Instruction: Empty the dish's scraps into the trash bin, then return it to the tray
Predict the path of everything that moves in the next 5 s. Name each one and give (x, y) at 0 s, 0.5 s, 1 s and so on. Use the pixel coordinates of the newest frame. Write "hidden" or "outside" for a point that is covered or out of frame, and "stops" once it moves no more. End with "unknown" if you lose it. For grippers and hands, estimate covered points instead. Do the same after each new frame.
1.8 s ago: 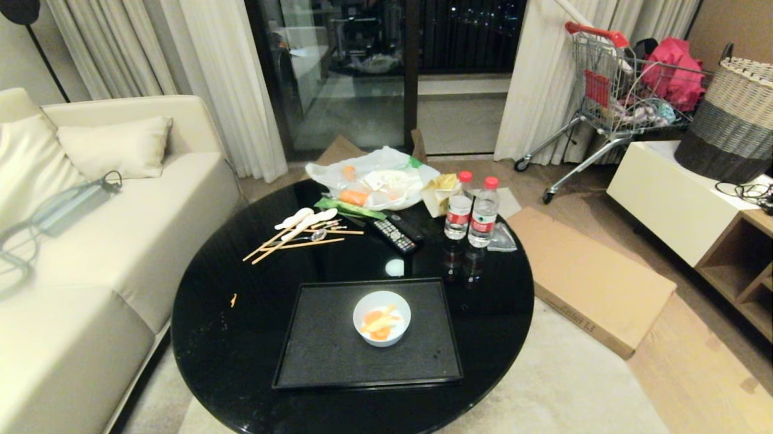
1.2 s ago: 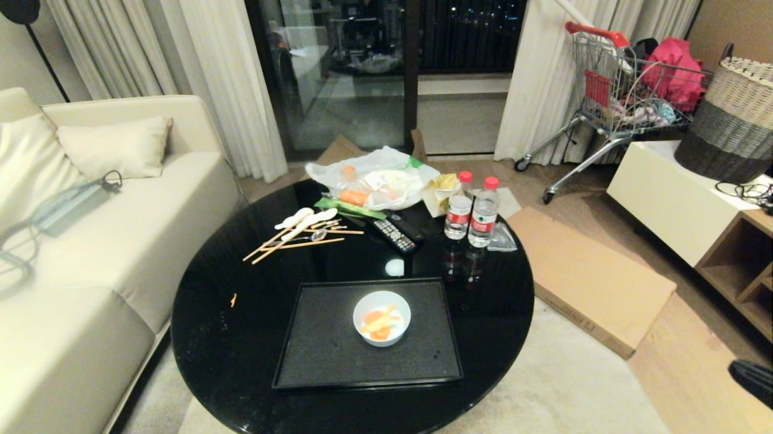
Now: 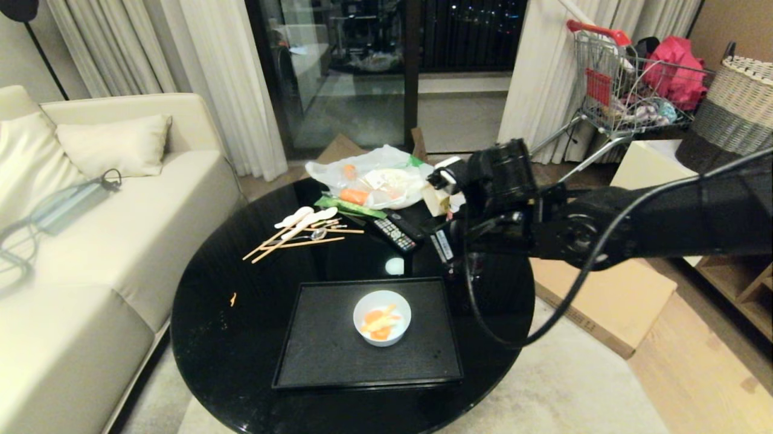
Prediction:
light blue bowl: (382, 318) (382, 318) (382, 318) (382, 318) (382, 318) (382, 318) (382, 320) (383, 322) (387, 318) (402, 300) (454, 279)
orange and yellow food scraps: (380, 323) (380, 323) (380, 323) (380, 323) (380, 323) (380, 323) (381, 325) (382, 328) (386, 325) (402, 307) (454, 286)
robot's right gripper: (438, 231) (429, 288) (407, 309) (404, 318) (402, 320) (407, 318) (408, 320) (407, 323) (410, 315) (431, 294) (488, 275)

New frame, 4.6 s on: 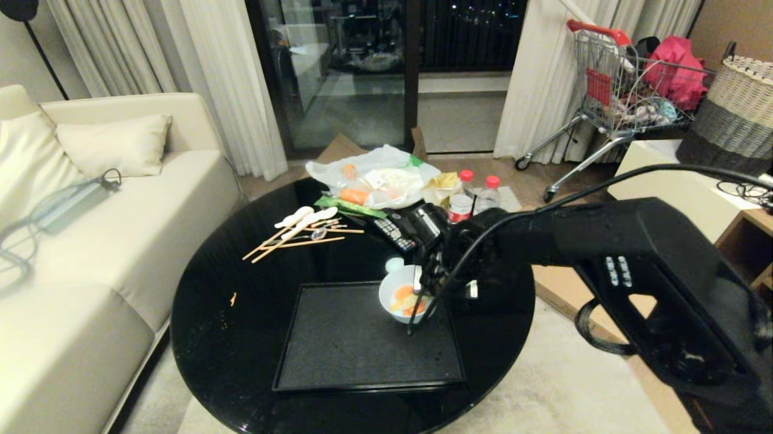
light blue bowl: (408, 294) (468, 279) (567, 316) (643, 350) (678, 381) (687, 391) (688, 395) stops
orange and yellow food scraps: (408, 301) (468, 286) (565, 323) (634, 358) (663, 388) (671, 399) (671, 402) stops
robot's right gripper: (438, 289) (506, 276) (612, 317) (691, 363) (723, 396) (729, 405) stops

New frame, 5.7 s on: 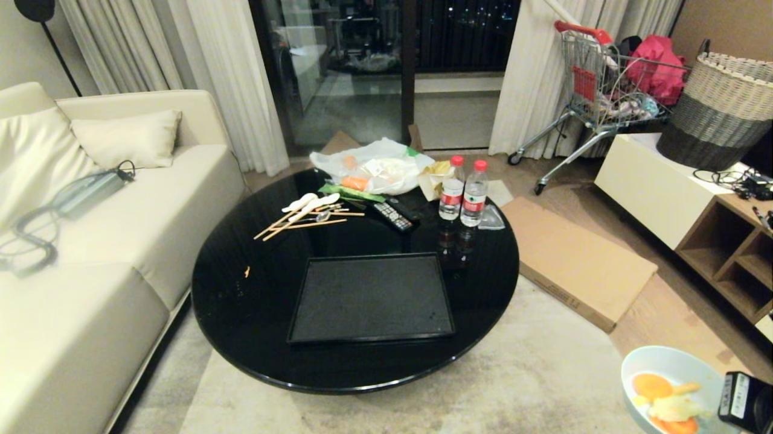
light blue bowl: (684, 398) (685, 397) (687, 397) (689, 393) (691, 394) (690, 394) (692, 401) (695, 409) (699, 416) (694, 413) (687, 407)
orange and yellow food scraps: (667, 405) (669, 404) (672, 404) (674, 399) (676, 401) (675, 400) (676, 409) (680, 416) (683, 423) (680, 420) (676, 415)
robot's right gripper: (724, 410) (726, 408) (727, 408) (731, 405) (733, 406) (733, 405) (735, 415) (739, 424) (743, 432) (741, 433) (731, 423)

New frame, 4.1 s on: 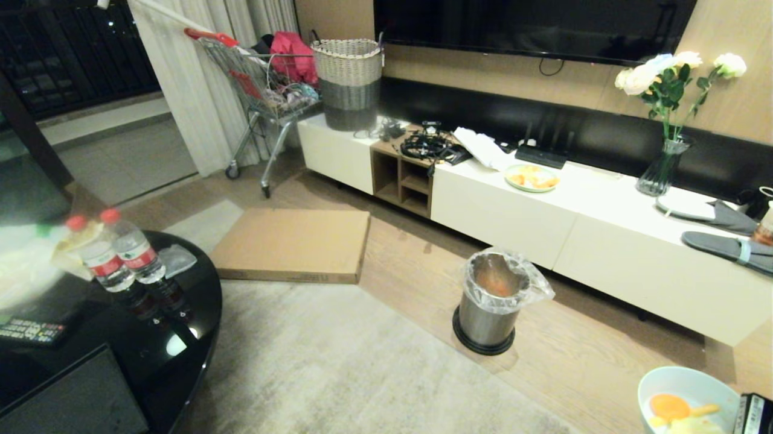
light blue bowl: (699, 417) (693, 412) (687, 407) (683, 403) (678, 377) (673, 367) (674, 369) (674, 370) (675, 371) stops
orange and yellow food scraps: (684, 424) (680, 419) (676, 414) (672, 410) (663, 383) (658, 374) (659, 376) (660, 377) (661, 379) stops
robot's right gripper: (743, 432) (740, 432) (730, 423) (728, 421) (717, 392) (713, 383) (714, 385) (714, 386) (715, 387) (717, 390) (721, 392)

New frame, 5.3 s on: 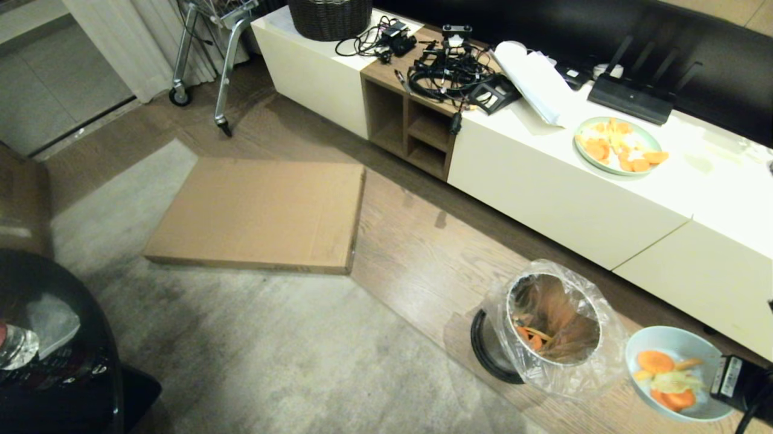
light blue bowl: (681, 374) (678, 349) (669, 336) (661, 324) (646, 309) (634, 293) (619, 293) (608, 290) (599, 280) (591, 267) (582, 254)
orange and yellow food scraps: (669, 380) (667, 356) (659, 343) (654, 332) (641, 313) (630, 297) (617, 298) (607, 296) (596, 287) (584, 275) (571, 263)
robot's right gripper: (725, 388) (720, 362) (712, 358) (700, 332) (681, 307) (663, 282) (638, 279) (632, 268) (607, 266) (590, 243) (586, 237)

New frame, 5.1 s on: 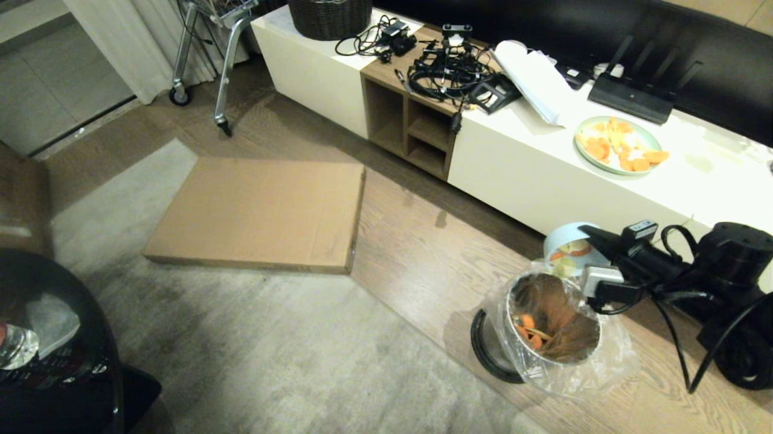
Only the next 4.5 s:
light blue bowl: (580, 251) (581, 247) (589, 240) (601, 221) (597, 210) (595, 206) (593, 203) (596, 198) (600, 197) (609, 198)
orange and yellow food scraps: (568, 259) (568, 259) (576, 257) (586, 240) (583, 231) (558, 280) (534, 330) stops
robot's right gripper: (590, 236) (597, 233) (608, 229) (622, 210) (621, 199) (616, 190) (620, 193) (626, 189) (633, 187) (643, 188)

